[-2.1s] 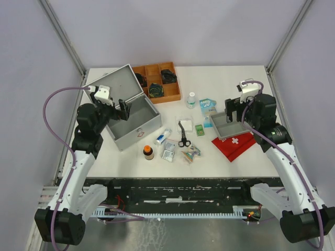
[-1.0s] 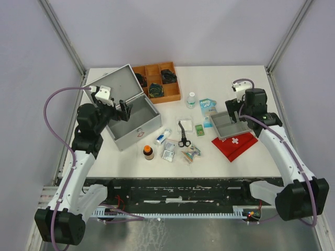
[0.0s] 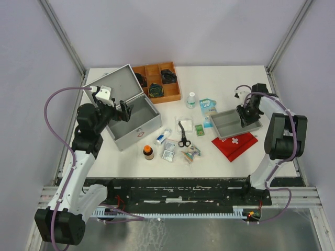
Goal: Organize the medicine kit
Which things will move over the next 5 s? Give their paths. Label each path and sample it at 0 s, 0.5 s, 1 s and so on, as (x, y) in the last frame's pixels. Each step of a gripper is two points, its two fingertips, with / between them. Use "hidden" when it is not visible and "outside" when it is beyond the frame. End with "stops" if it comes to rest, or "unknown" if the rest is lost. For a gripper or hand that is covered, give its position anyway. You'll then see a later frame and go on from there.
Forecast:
grey divided tray: (236, 122) (246, 113) (253, 105) (251, 108) (245, 113) stops
red first aid pouch: (234, 142) (234, 142) (234, 142) (234, 143) (234, 145) (234, 145) (234, 145) (234, 145) (234, 145) (229, 146) (229, 146)
robot's right gripper: (242, 126)/(246, 125) (251, 119)/(251, 119) (259, 110)/(259, 110) (254, 112)/(254, 112) (250, 119)/(250, 119) (243, 117)/(257, 116) (241, 118)/(255, 114) (237, 136)/(248, 131) (244, 145)/(253, 141) (244, 139)/(244, 139) (242, 137)/(246, 135)

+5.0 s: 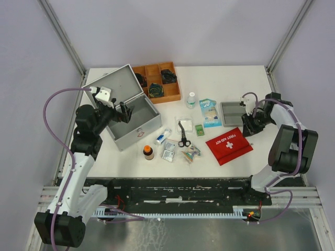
red first aid pouch: (229, 146) (229, 146) (229, 146) (229, 147) (228, 147) (228, 143) (228, 135) (208, 123) (197, 112) (190, 121) (189, 136)
robot's left gripper: (116, 99)/(133, 105) (116, 99)/(134, 105) (117, 99)/(134, 105) (117, 99)/(134, 105) (117, 99)/(134, 105) (117, 99)/(134, 105) (123, 100)/(139, 108) (157, 106)/(167, 120) (181, 99)/(194, 115) (169, 103)/(182, 117) (174, 111)/(181, 126)
robot's right gripper: (243, 136)/(246, 134) (243, 143)/(257, 140) (242, 147)/(256, 145) (240, 148)/(249, 145) (246, 144)/(247, 144) (243, 136)/(243, 136) (242, 124)/(242, 124) (225, 113)/(225, 113) (211, 106)/(211, 106) (208, 115)/(208, 115) (205, 126)/(205, 126)

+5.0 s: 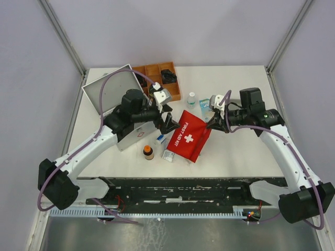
red first aid pouch: (189, 136) (185, 141) (186, 134) (186, 126) (186, 123) (186, 122) (195, 123) (216, 124) (230, 139) stops
robot's left gripper: (173, 110)/(181, 125) (183, 120)/(185, 126) (183, 125)/(183, 125) (179, 115)/(179, 115) (178, 113)/(178, 113) (177, 113)/(177, 113) (173, 108)/(173, 110) (168, 106)/(176, 111) stops
robot's right gripper: (206, 125)/(206, 125) (201, 129)/(201, 129) (200, 129)/(202, 122) (199, 125)/(205, 112) (199, 127)/(201, 119) (196, 123)/(197, 120) (200, 120)/(200, 120) (231, 124)/(231, 124) (234, 138)/(234, 138) (230, 140)/(232, 139) (229, 139)/(232, 137)

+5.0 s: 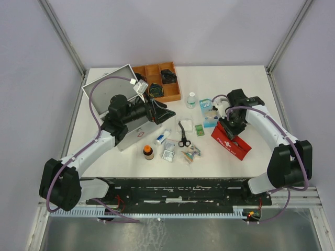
red first aid pouch: (231, 141) (230, 138) (228, 132) (225, 124) (225, 127) (227, 128) (226, 129) (222, 127) (220, 126) (219, 125) (217, 120)
small clear bag of bandages: (191, 154) (191, 154) (191, 154) (191, 154) (191, 154) (191, 154) hidden hidden hidden (216, 131) (210, 123)
robot's left gripper: (167, 106)/(175, 113) (167, 105)/(175, 112) (162, 103)/(173, 112) (170, 122)/(179, 138) (184, 141)/(185, 158) (190, 152)/(189, 165) (189, 156)/(189, 160) (200, 148)/(200, 148) (212, 133)/(212, 133) (211, 135)/(211, 135) (207, 129)/(207, 129)
robot's right gripper: (229, 139)/(232, 137) (231, 137)/(231, 137) (231, 129)/(231, 129) (228, 123)/(228, 123) (229, 126)/(229, 126) (230, 127)/(230, 127) (230, 127)/(230, 127) (226, 126)/(226, 126) (219, 126)/(219, 126) (218, 124)/(218, 124) (221, 119)/(221, 119)

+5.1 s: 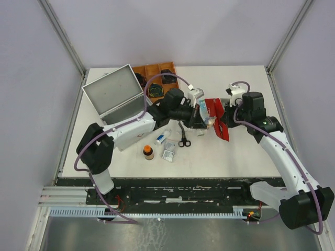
red first aid pouch: (217, 119) (218, 116) (216, 116) (213, 115) (208, 116) (209, 118) (208, 119) (207, 120) (209, 121) (216, 121) (227, 122)
small clear bag of bandages: (209, 122) (217, 119) (214, 118) (211, 120) (204, 113) (207, 113) (207, 117) (207, 123) (208, 124) (215, 125) (225, 125)
robot's left gripper: (207, 127)/(207, 127) (214, 123)/(214, 123) (213, 119)/(213, 119) (210, 121)/(210, 121) (203, 112)/(203, 112) (210, 110)/(210, 109) (203, 116)/(210, 112) (203, 120)/(206, 120) (211, 131)/(213, 134) (199, 124)/(203, 136) (185, 122)/(191, 134)
robot's right gripper: (221, 119)/(221, 119) (222, 115)/(222, 115) (219, 115)/(219, 115) (217, 115)/(217, 115) (210, 116)/(210, 116) (209, 116)/(209, 116) (211, 118)/(211, 118) (211, 119)/(211, 119) (212, 120)/(212, 120) (221, 121)/(221, 121) (230, 121)/(230, 121)

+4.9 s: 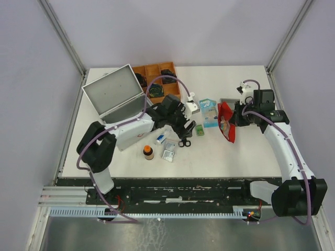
red first aid pouch: (227, 122) (227, 122) (228, 122) (227, 122) (221, 120) (210, 123) (203, 125) (199, 125) (197, 126) (198, 125) (200, 124)
white gauze packet: (185, 125) (185, 125) (185, 125) (185, 125) (189, 110) (199, 124) (204, 127) (200, 125) (194, 125) (195, 125) (197, 124)
black-handled scissors: (183, 135) (183, 135) (183, 136) (184, 137) (187, 145) stops
robot's left gripper: (185, 124)/(192, 135) (186, 114)/(192, 125) (190, 121)/(192, 126) (191, 122)/(192, 122) (196, 100)/(196, 100) (213, 117)/(213, 117) (211, 120)/(211, 120) (202, 115)/(202, 115) (196, 115)/(196, 115) (194, 115)/(195, 116) (196, 106)/(203, 117)
robot's right gripper: (230, 121)/(230, 121) (231, 120)/(231, 120) (231, 121)/(231, 121) (230, 121)/(230, 121) (226, 120)/(226, 120) (209, 121)/(209, 121) (202, 122)/(202, 122) (198, 124)/(198, 124) (199, 123)/(199, 123) (200, 121)/(200, 121) (202, 121)/(202, 121)

